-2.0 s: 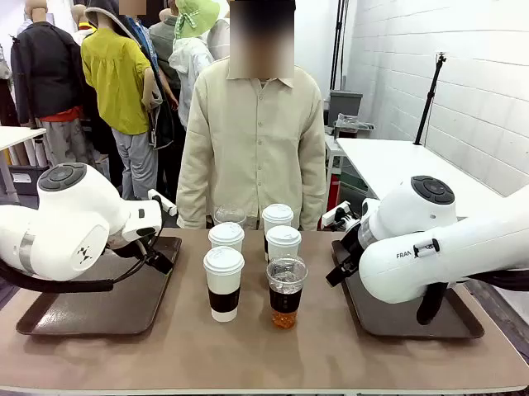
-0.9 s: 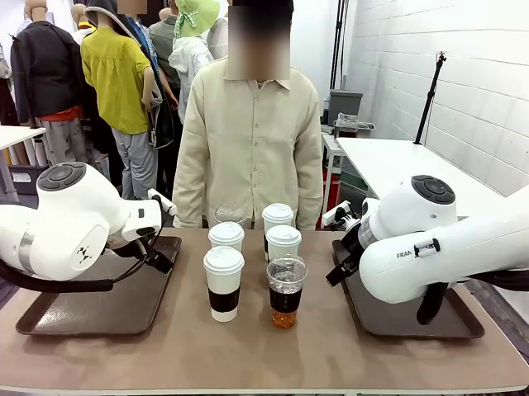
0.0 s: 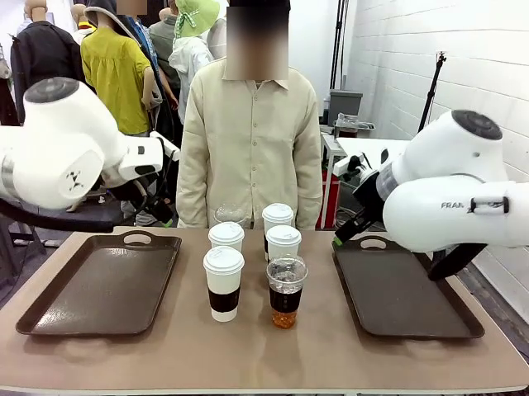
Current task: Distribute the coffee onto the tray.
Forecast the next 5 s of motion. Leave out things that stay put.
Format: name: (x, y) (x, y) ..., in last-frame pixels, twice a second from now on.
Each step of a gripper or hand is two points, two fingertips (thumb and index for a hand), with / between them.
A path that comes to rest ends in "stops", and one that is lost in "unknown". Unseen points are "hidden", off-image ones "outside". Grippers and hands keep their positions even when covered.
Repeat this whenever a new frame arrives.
white lidded paper cup with black sleeve: (224, 283) (224, 283) (224, 283) (224, 283) (224, 283) (224, 283) (219, 279) (214, 274) (200, 262) (147, 232) (98, 232)
hand on the left: outside outside outside outside outside (188, 191)/(174, 195) (200, 204)/(182, 211) (214, 219)/(191, 232) (217, 225)/(188, 241) (164, 201)/(131, 215) (114, 205)/(77, 216)
robot's left gripper: (168, 224)/(142, 207) (166, 224)/(143, 205) (156, 214)/(143, 195) (154, 205)/(147, 187) stops
robot's right gripper: (364, 224)/(338, 240) (366, 218)/(343, 234) (378, 214)/(364, 231) (380, 212)/(369, 229) (382, 212)/(369, 228) (382, 211)/(369, 227) (382, 210)/(370, 227) (382, 210)/(370, 227) (381, 212)/(369, 229) (368, 225)/(367, 246) (349, 231)/(353, 254)

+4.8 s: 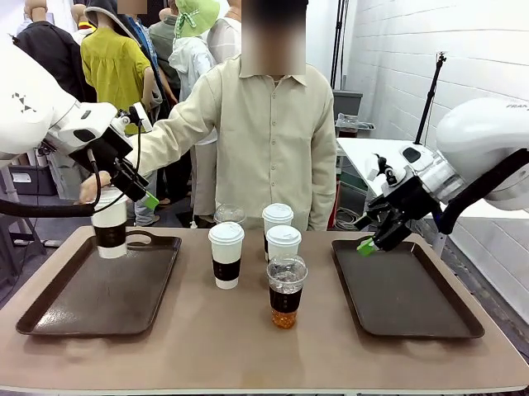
white lidded paper cup with black sleeve: (109, 222) (80, 246) (61, 268) (58, 275) stops
hand on the left: (124, 194)/(88, 209) (99, 222)/(59, 228) (81, 247)/(40, 247) (96, 245)/(53, 241) (174, 219)/(150, 220) (216, 227)/(209, 234) (217, 232)/(211, 239) (215, 233)/(209, 240) (212, 233)/(206, 241) stops
robot's right gripper: (357, 228)/(360, 251) (343, 238)/(345, 260) (344, 242)/(347, 263) (343, 246)/(346, 268) (328, 262)/(337, 285) (323, 265)/(330, 287) (317, 268)/(322, 290) (317, 269)/(322, 291) (309, 279)/(316, 302) (300, 278)/(305, 301) (293, 281)/(299, 304)

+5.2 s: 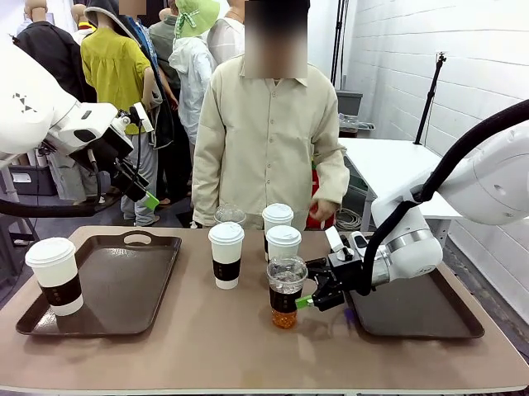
white lidded paper cup with black sleeve: (283, 258) (283, 258) (282, 234) (281, 209) (276, 185) (250, 162) (233, 159) (164, 188) (106, 233) (88, 248) (87, 249)
clear iced coffee cup: (286, 291) (286, 291) (285, 291) (285, 290) (289, 285) (313, 264) (358, 249) (375, 249) (376, 251) (377, 256) (382, 271)
hand on the left: (209, 234)/(203, 242) (210, 233)/(204, 240) (213, 210)/(206, 218) (216, 187)/(208, 196) (223, 163)/(214, 173) (243, 130)/(237, 148) (224, 127)/(226, 149) (175, 167)/(152, 168) (123, 217)/(92, 205) (109, 228)/(80, 216) (141, 210)/(117, 211)
hand on the right: (310, 207)/(312, 216) (298, 194)/(294, 198) (292, 179)/(291, 187) (285, 165)/(288, 177) (274, 149)/(280, 164) (247, 125)/(251, 140) (253, 124)/(256, 137) (283, 179)/(287, 188) (306, 225)/(310, 232) (312, 234)/(315, 242) outside
robot's right gripper: (289, 280)/(296, 303) (280, 282)/(288, 304) (276, 285)/(284, 306) (275, 287)/(281, 305) (274, 287)/(281, 305) (291, 269)/(299, 286) (349, 243)/(357, 258) (365, 247)/(373, 261) (365, 249)/(373, 263) (365, 252)/(373, 266) (370, 268)/(379, 283)

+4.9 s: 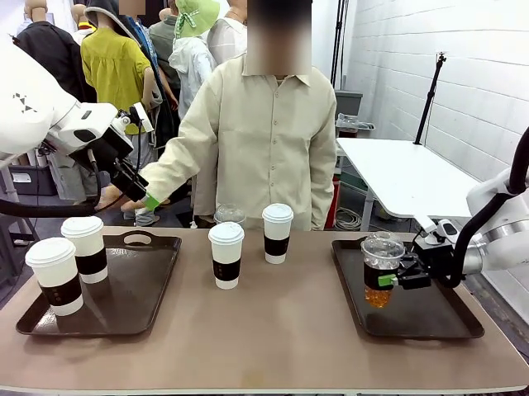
white lidded paper cup with black sleeve: (226, 255) (226, 255) (226, 255) (226, 255) (226, 255) (226, 255) (226, 255) (221, 252) (191, 240) (161, 228) (128, 221)
clear iced coffee cup: (381, 269) (384, 279) (385, 282) stops
hand on the left: (124, 208)/(97, 207) (207, 220)/(198, 227) (224, 223)/(220, 231) (218, 224)/(213, 232) (213, 228)/(208, 235) (221, 227)/(213, 237) (231, 224)/(220, 239) (234, 220)/(219, 238) (205, 212)/(185, 225) (175, 203)/(150, 212) (144, 199)/(113, 203)
robot's right gripper: (369, 265)/(378, 279) (373, 276)/(383, 292) (373, 279)/(384, 297) (373, 278)/(386, 298) (378, 278)/(391, 298) (394, 282)/(407, 300) (405, 281)/(416, 298) (404, 282)/(415, 299) (404, 282)/(415, 299) (411, 277)/(421, 294) (417, 245)/(423, 260)

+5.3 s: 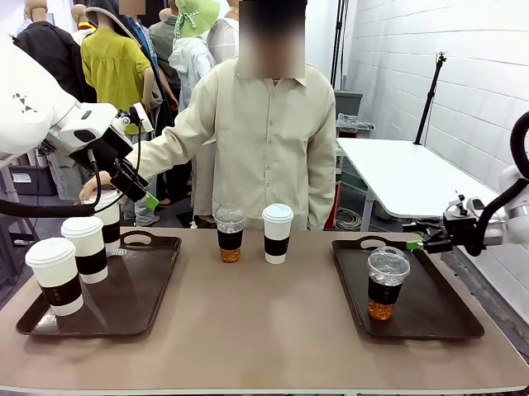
white lidded paper cup with black sleeve: (277, 233) (277, 233) (277, 233) (277, 233) (277, 233) (277, 233) (278, 230) (280, 225) (266, 197) (240, 191) (195, 190)
hand on the left: (122, 201)/(87, 202) (122, 207)/(73, 202) (185, 207)/(158, 208) (245, 210)/(235, 221) (233, 216)/(225, 225) (220, 222)/(214, 230) (219, 220)/(212, 227) (221, 211)/(212, 217) (262, 169)/(250, 178) (243, 164)/(238, 176) (206, 165)/(187, 177)
hand on the right: outside outside outside outside outside (297, 199)/(291, 195) (291, 202)/(288, 211) (286, 202)/(288, 221) (273, 177)/(271, 193) (250, 173)/(248, 185) (261, 187)/(263, 196)
robot's right gripper: (402, 230)/(406, 244) (369, 223)/(375, 236) (348, 225)/(354, 238) (333, 230)/(340, 242) (327, 230)/(332, 243) (324, 231)/(328, 244) (324, 231)/(328, 244) (324, 231)/(328, 244) (324, 231)/(328, 244) (324, 231)/(328, 244) (319, 227)/(323, 240)

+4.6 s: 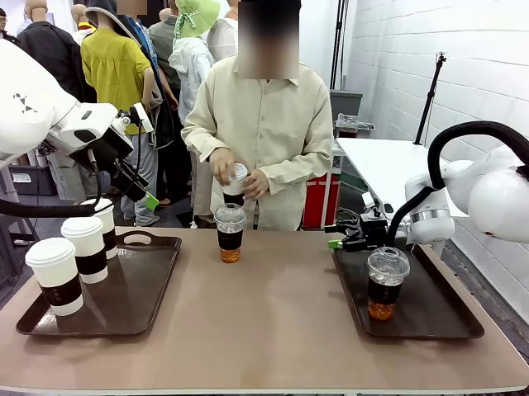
white lidded paper cup with black sleeve: (234, 191) (186, 190) (146, 229) (140, 242) (137, 247) stops
hand on the left: (236, 164)/(233, 177) (199, 165)/(175, 177) (165, 205)/(131, 210) (161, 220)/(120, 223) (191, 210)/(166, 212) (216, 216)/(208, 222) (215, 230)/(209, 237) (208, 233)/(203, 240) (202, 236)/(196, 243) (201, 236)/(195, 244) outside
hand on the right: (246, 174)/(243, 185) (265, 190)/(268, 199) (293, 215)/(301, 222) outside outside outside outside outside outside outside outside
robot's right gripper: (324, 231)/(328, 244) (316, 225)/(320, 238) (297, 221)/(300, 234) (279, 225)/(281, 238) (275, 225)/(276, 237) (274, 225)/(275, 237) (262, 226)/(262, 238) (252, 228)/(251, 240) (244, 227)/(243, 239) (238, 229)/(238, 241) (232, 231)/(233, 242)

